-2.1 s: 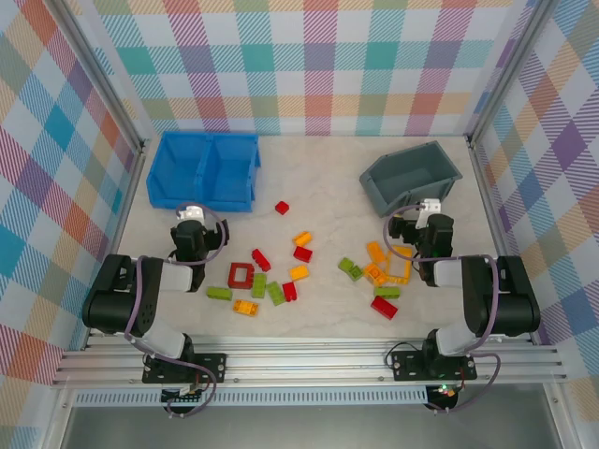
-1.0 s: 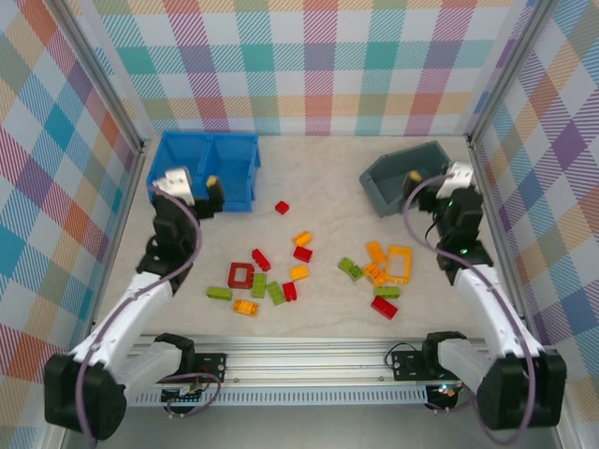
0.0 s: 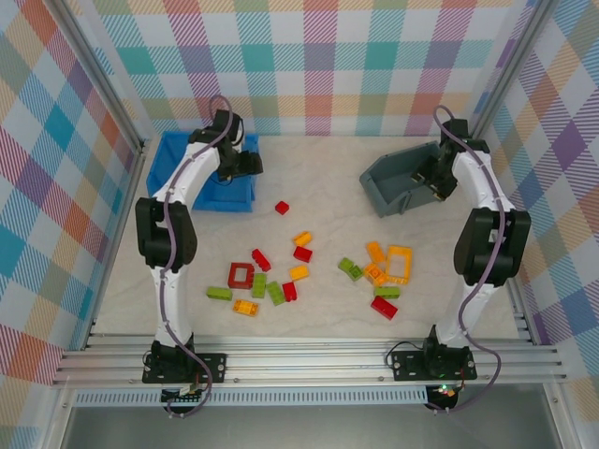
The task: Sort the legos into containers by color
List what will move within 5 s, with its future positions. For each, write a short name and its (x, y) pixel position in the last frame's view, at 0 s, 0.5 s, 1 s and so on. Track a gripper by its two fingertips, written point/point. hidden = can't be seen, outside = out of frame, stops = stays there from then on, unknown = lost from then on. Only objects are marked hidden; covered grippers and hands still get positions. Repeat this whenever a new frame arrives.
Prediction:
blue two-compartment bin: (204, 172) (199, 170) (211, 163) (239, 159) (251, 187) (254, 180) (257, 174) (260, 175) (262, 175) (271, 177) (283, 180)
gray bin: (410, 178) (396, 183) (381, 186) (378, 187) (377, 188) (360, 184) (350, 180) (345, 179) (340, 178) (350, 178) (361, 179)
small red square brick: (282, 208) (282, 208) (282, 208) (282, 208) (290, 229) stops
robot's left gripper: (235, 176)/(257, 172) (248, 177)/(251, 177) (260, 169)/(264, 168) (288, 165)/(292, 164) (302, 191)/(306, 190) (306, 176)/(310, 175) (305, 181)/(310, 180) (298, 170)/(314, 164) (241, 174)/(245, 171) (259, 187)/(263, 185) (260, 183)/(274, 178)
robot's right gripper: (418, 181)/(433, 192) (419, 188)/(423, 191) (407, 187)/(409, 189) (403, 189)/(406, 190) (403, 189)/(405, 190) (382, 179)/(385, 179) (371, 176)/(373, 177) (368, 173)/(370, 174) (359, 172)/(361, 172) (368, 171)/(372, 172) (371, 169)/(390, 172)

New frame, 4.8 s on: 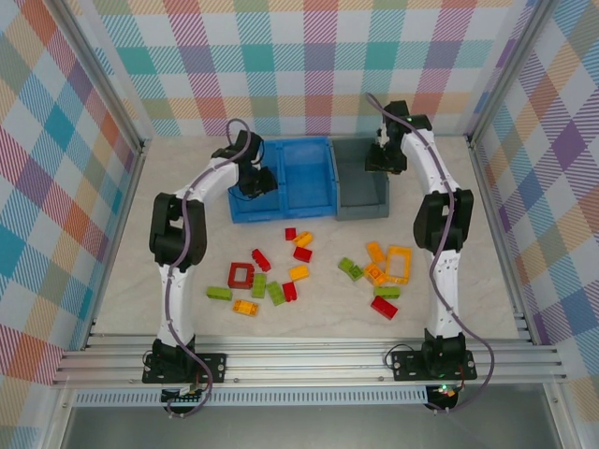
orange window frame brick: (399, 264) (399, 264) (399, 264) (399, 264) (400, 260) (401, 235) (371, 179) (357, 174) (352, 180) stops
robot's left gripper: (267, 192)/(274, 189) (265, 173)/(283, 169) (324, 284)/(345, 291) (333, 288)/(353, 294) (335, 287)/(354, 294) (339, 264)/(360, 270) (318, 208)/(340, 208) (328, 202)/(350, 204) (339, 201)/(362, 204) (246, 247)/(264, 244) (222, 270)/(235, 269)
robot's right gripper: (369, 170)/(383, 172) (391, 174)/(417, 180) (401, 252)/(415, 258) (404, 261)/(413, 265) (407, 264)/(410, 266) (420, 228)/(420, 228) (380, 168)/(380, 168) (364, 176)/(364, 176) (357, 174)/(367, 174) (340, 178)/(353, 177) (298, 291)/(314, 284)

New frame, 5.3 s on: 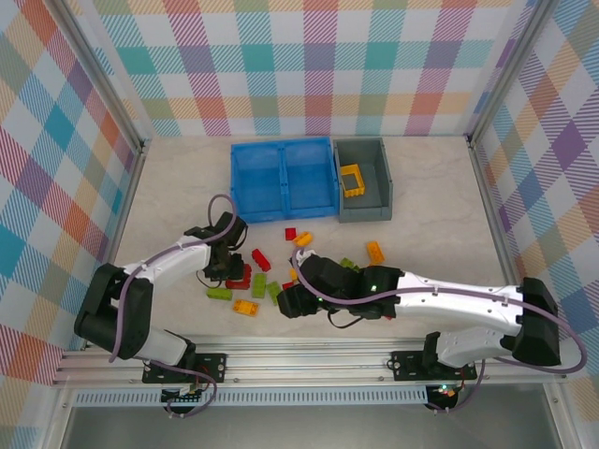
red window frame brick: (239, 276) (237, 246) (249, 200) (263, 177) (268, 180) stops
robot's left gripper: (224, 275)/(235, 274) (224, 263)/(228, 263) (239, 187)/(243, 186) (248, 175)/(251, 175) (257, 181)/(266, 178) (246, 170)/(262, 164) (256, 214)/(278, 212) (238, 269)/(260, 266) (254, 267)/(276, 264) (258, 267)/(279, 264) (260, 267)/(281, 264)
robot's right gripper: (281, 300)/(300, 292) (279, 294)/(298, 286) (270, 231)/(294, 225) (273, 210)/(296, 205) (274, 212)/(297, 208) (296, 223)/(318, 221) (336, 235)/(359, 237) (331, 270)/(355, 268) (330, 264)/(352, 254) (337, 266)/(354, 256) (342, 269)/(353, 262)

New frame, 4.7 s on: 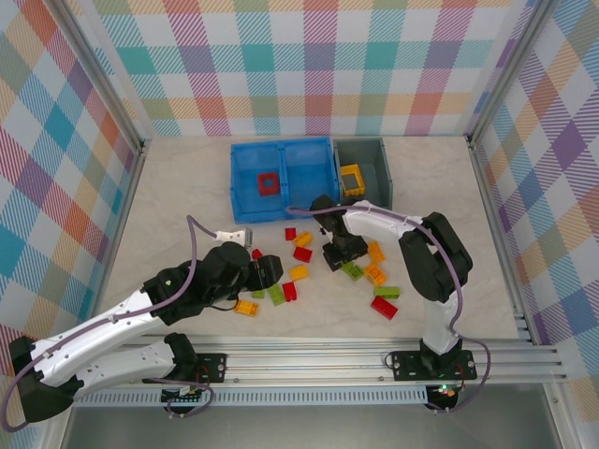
small green brick: (345, 265) (346, 265) (333, 238) (321, 212) (315, 203) stops
long red brick: (261, 260) (261, 260) (261, 260) (261, 260) (261, 260) (261, 260) (261, 261) (262, 237) (265, 191) hidden hidden
robot's left gripper: (258, 267)/(279, 264) (262, 267)/(283, 265) (257, 238)/(281, 234) (263, 217)/(288, 213) (249, 243)/(272, 239) (248, 258)/(267, 251) (256, 262)/(267, 258) (261, 228)/(267, 226) (263, 196)/(268, 195) (257, 201)/(272, 197) (279, 200)/(299, 198)
robot's right gripper: (338, 266)/(354, 258) (343, 267)/(352, 262) (317, 213)/(326, 210) (310, 199)/(320, 198) (306, 193)/(321, 192) (298, 265)/(316, 254) (295, 282)/(312, 269) (294, 270)/(312, 259) (289, 239)/(309, 231) (291, 242)/(311, 234) (364, 238)/(388, 241)

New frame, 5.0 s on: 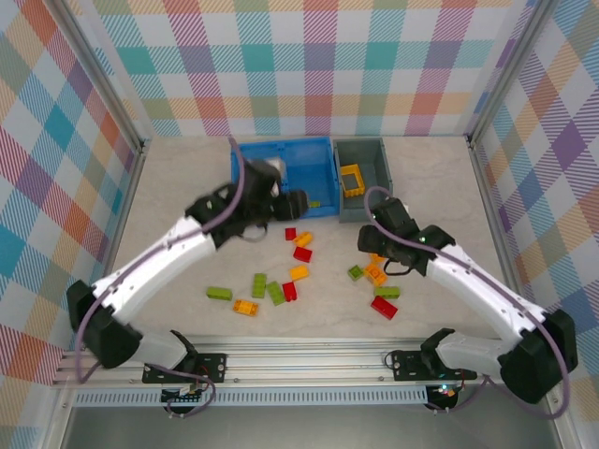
orange rectangular brick: (375, 252) (375, 252) (375, 252) (374, 225) (367, 181) (365, 172) (367, 175) stops
robot's left gripper: (281, 202)/(301, 200) (313, 276)/(336, 281) (314, 272)/(337, 276) (314, 266)/(337, 270) (313, 208)/(336, 207) (322, 203)/(344, 204) (314, 209)/(336, 209) (245, 248)/(271, 240) (208, 294)/(225, 273) (218, 295)/(225, 285) (243, 230)/(248, 225)
robot's right gripper: (365, 238)/(389, 242) (363, 248)/(384, 250) (365, 248)/(379, 249) (370, 240)/(380, 240) (361, 165)/(371, 165) (362, 164)/(371, 163) (358, 167)/(373, 165) (323, 170)/(345, 165) (270, 304)/(285, 280) (265, 301)/(281, 278) (292, 253)/(317, 239)

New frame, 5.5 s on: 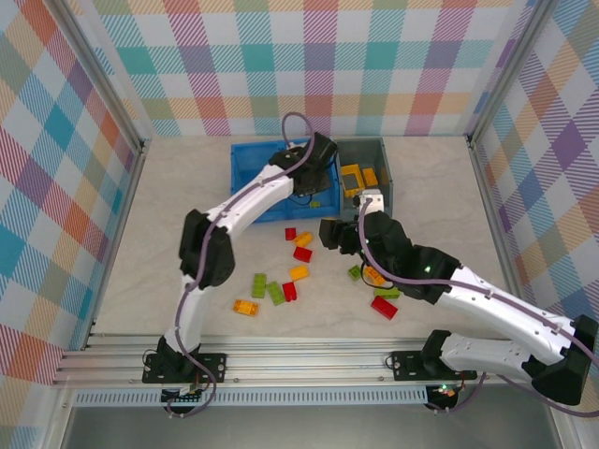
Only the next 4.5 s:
orange rounded brick: (374, 274) (374, 274) (374, 274) (374, 274) (377, 273) (379, 271) (379, 253) (373, 209) (374, 195) (375, 197)
robot's left gripper: (310, 185)/(316, 183) (307, 196)/(321, 194) (295, 172)/(316, 167) (301, 258)/(323, 260) (302, 277)/(323, 280) (315, 279)/(336, 283) (319, 268)/(342, 272) (324, 226)/(348, 228) (315, 236)/(339, 239) (278, 259)/(303, 258)
robot's right gripper: (325, 220)/(354, 218) (333, 223)/(362, 221) (343, 231)/(373, 228) (358, 255)/(389, 255) (363, 282)/(391, 279) (374, 274)/(391, 274) (374, 250)/(384, 250) (367, 187)/(377, 187) (364, 189)/(381, 188) (350, 170)/(372, 170)

